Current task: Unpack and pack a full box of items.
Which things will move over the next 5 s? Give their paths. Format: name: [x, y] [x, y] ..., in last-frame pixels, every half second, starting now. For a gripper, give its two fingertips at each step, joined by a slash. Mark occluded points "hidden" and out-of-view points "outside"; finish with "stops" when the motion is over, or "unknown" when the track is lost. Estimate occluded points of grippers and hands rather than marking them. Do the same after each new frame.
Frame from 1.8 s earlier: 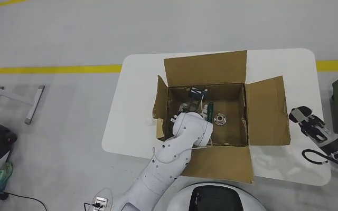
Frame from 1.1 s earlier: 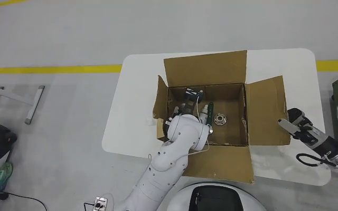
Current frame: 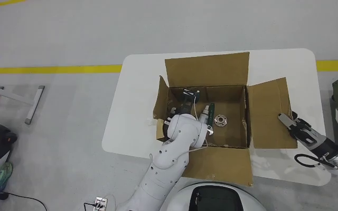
open cardboard box: [208, 115] [208, 116] [208, 116] [208, 116] [211, 113] [214, 110] [215, 109] [215, 110] [215, 110] [215, 109] [217, 108]
white plastic bottle: hidden hidden hidden hidden hidden [194, 109] [175, 101] [153, 94] [141, 97] [144, 100] [139, 98]
white spray bottle: [203, 120] [203, 120] [203, 120] [203, 120] [206, 118] [209, 115] stops
green-handled adjustable wrench: [211, 119] [211, 119] [211, 119] [211, 119] [214, 117] [217, 114] stops
round metal flange: [221, 121] [221, 121] [221, 121] [221, 121] [224, 118] [227, 116] stops
robot's left gripper: [169, 112]/[198, 122] [170, 113]/[198, 123] [172, 115]/[195, 124] [176, 116]/[191, 122] [184, 114]/[197, 119] [192, 105]/[206, 111] [170, 91]/[186, 95] [143, 90]/[159, 92] [131, 96]/[146, 96] [136, 99]/[150, 100] [126, 96]/[142, 96]
robot's right gripper: [278, 114]/[278, 114] [278, 115]/[278, 115] [277, 116]/[277, 116] [276, 115]/[276, 115] [279, 111]/[279, 111] [285, 105]/[285, 105] [283, 108]/[283, 108] [285, 109]/[285, 109] [285, 110]/[285, 110] [282, 110]/[282, 110] [289, 106]/[290, 106]

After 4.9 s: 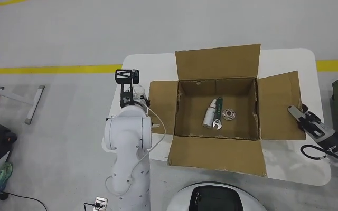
white plastic bottle: [139, 98] hidden hidden [155, 122] [152, 125] [148, 128] stops
robot's left gripper: [128, 96]/[144, 96] [118, 106]/[133, 106] [132, 125]/[144, 127] [138, 128]/[153, 131] [127, 123]/[157, 126] [120, 121]/[152, 122] stops
robot's right gripper: [288, 106]/[289, 106] [294, 106]/[296, 105] [299, 112]/[310, 105] [309, 110]/[323, 100] [314, 111]/[330, 85] [241, 112]/[265, 91] [228, 111]/[255, 91] [219, 100]/[251, 95] [204, 101]/[238, 99] [201, 107]/[234, 104] [198, 111]/[223, 109]

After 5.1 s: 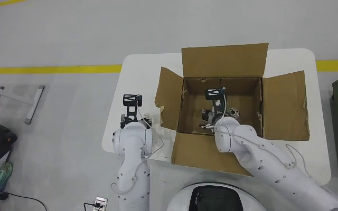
white spray bottle: [213, 113] [213, 113] [210, 113] [205, 113] [204, 112] [215, 99] [247, 103] [283, 114] [320, 124] [309, 133] [297, 136]
robot's right gripper: [199, 111]/[221, 110] [198, 110]/[224, 110] [195, 111]/[221, 110] [192, 112]/[218, 110] [198, 111]/[210, 110] [210, 97]/[215, 97] [260, 80]/[261, 82] [325, 87]/[323, 89] [336, 117]/outside [300, 131]/[305, 132] [288, 134]/[300, 137]

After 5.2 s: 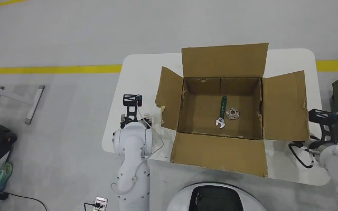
robot's right gripper: [289, 134]/[302, 137] outside [289, 78]/[289, 78] [228, 99]/[228, 99] [221, 101]/[226, 101] [216, 103]/[230, 102] [217, 105]/[226, 105] [219, 106]/[221, 106] [216, 101]/[217, 101] [201, 109]/[218, 101] [204, 115]/[233, 100]

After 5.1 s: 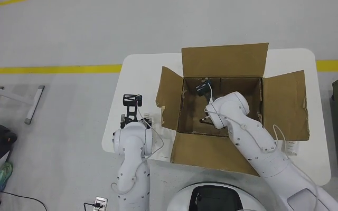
green-handled adjustable wrench: hidden hidden hidden hidden hidden [245, 90] [304, 97] [333, 117] [322, 128] [312, 135] [309, 136]
robot's right gripper: [204, 115]/[234, 101] [203, 115]/[233, 104] [206, 115]/[223, 109] [208, 115]/[220, 111] [212, 110]/[213, 109] [239, 89]/[240, 88] [318, 86]/[319, 86] [334, 117]/[335, 117] [322, 132]/[323, 132] [305, 134]/[318, 135] [330, 113]/outside

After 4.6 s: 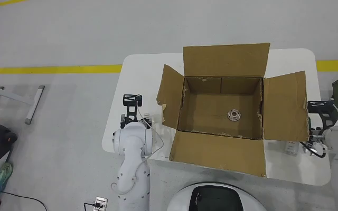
robot's right gripper: [301, 134]/[320, 135] outside [299, 79]/[299, 79] [245, 92]/[246, 92] [234, 99]/[234, 99] [232, 101]/[233, 101] [232, 111]/[233, 111] [228, 110]/[241, 107] [226, 111]/[242, 107] [226, 114]/[242, 110] [226, 116]/[241, 112]

